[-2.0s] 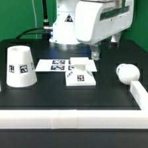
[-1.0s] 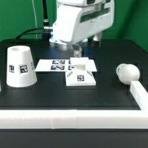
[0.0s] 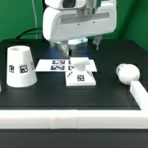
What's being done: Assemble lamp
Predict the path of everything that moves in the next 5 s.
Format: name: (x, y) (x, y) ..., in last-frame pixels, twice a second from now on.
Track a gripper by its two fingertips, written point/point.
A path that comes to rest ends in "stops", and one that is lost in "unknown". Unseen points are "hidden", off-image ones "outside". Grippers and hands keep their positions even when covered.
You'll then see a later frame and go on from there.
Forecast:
white square lamp base: (80, 74) (80, 74) (80, 74) (80, 74) (80, 74) (81, 74) (94, 83) (108, 92) (117, 97) (124, 101) (124, 101)
gripper: (70, 55)/(92, 50) (70, 55)/(94, 53) (67, 59)/(91, 57) (67, 63)/(91, 61) (70, 64)/(88, 62) (70, 64)/(88, 62) (83, 72)/(103, 70) (96, 81)/(117, 79) (105, 87)/(129, 84) (113, 91)/(137, 88) (110, 90)/(140, 87)

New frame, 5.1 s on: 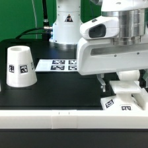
white lamp bulb: (128, 74) (128, 74) (128, 74) (128, 74) (128, 74) (128, 74) (128, 74) hidden hidden hidden (126, 55)
gripper: (109, 91)/(141, 87) (105, 81)/(135, 78) (114, 72)/(141, 69) (114, 72)/(141, 69) (118, 70)/(144, 68) (118, 72)/(143, 70) (117, 75)/(141, 73) (116, 79)/(140, 77) (117, 79)/(138, 77) (119, 78)/(139, 76) (115, 53)/(137, 47)

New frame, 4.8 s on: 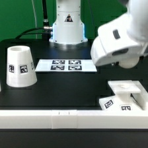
white lamp bulb: (128, 58) (124, 51) (121, 44) (120, 41) (125, 46) (128, 50) (129, 55) (130, 60) (129, 63) (128, 65) (128, 65)
gripper: (118, 65)/(139, 60) (114, 49)/(137, 43) (107, 53)/(131, 47) (108, 43)/(134, 38) (110, 40)/(137, 37) (114, 44)/(142, 41) (117, 52)/(144, 48) (119, 58)/(145, 53) (118, 59)/(144, 55) (116, 60)/(147, 55) (116, 54)/(147, 50)

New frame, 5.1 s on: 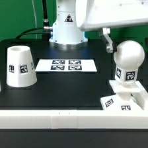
gripper: (116, 51)/(147, 47) (115, 47)/(147, 42) (113, 55)/(143, 48) (114, 63)/(144, 55) (118, 63)/(143, 57) (117, 62)/(145, 57) (114, 59)/(144, 59) (115, 59)/(140, 62) (117, 58)/(137, 63) (112, 59)/(145, 60) (110, 61)/(146, 58)

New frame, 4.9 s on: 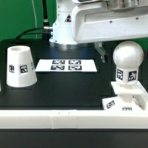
white lamp bulb: (128, 65) (128, 65) (128, 65) (129, 66) (129, 66) (129, 66) (132, 66) (136, 64) (135, 64) (134, 64) (130, 66)
gripper: (110, 61)/(146, 59) (115, 64)/(147, 57) (120, 64)/(142, 55) (123, 65)/(135, 55) (129, 66)/(126, 56) (135, 65)/(119, 57) (132, 66)/(118, 59) (124, 63)/(121, 61) (119, 63)/(119, 63) (119, 64)/(117, 62) (121, 68)/(114, 59)

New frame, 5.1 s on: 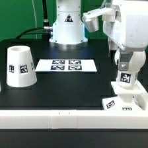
white lamp bulb: (129, 67) (129, 67) (129, 67) (128, 67) (128, 67) (127, 66) (127, 66) (126, 67) (127, 67) (129, 67) (131, 67)
gripper: (123, 68)/(115, 59) (138, 68)/(127, 59) (136, 68)/(127, 60) (131, 68)/(130, 60) (124, 69)/(135, 61) (118, 67)/(139, 62) (114, 66)/(142, 63) (111, 66)/(141, 66) (113, 65)/(140, 68) (121, 64)/(141, 70) (132, 63)/(139, 71)

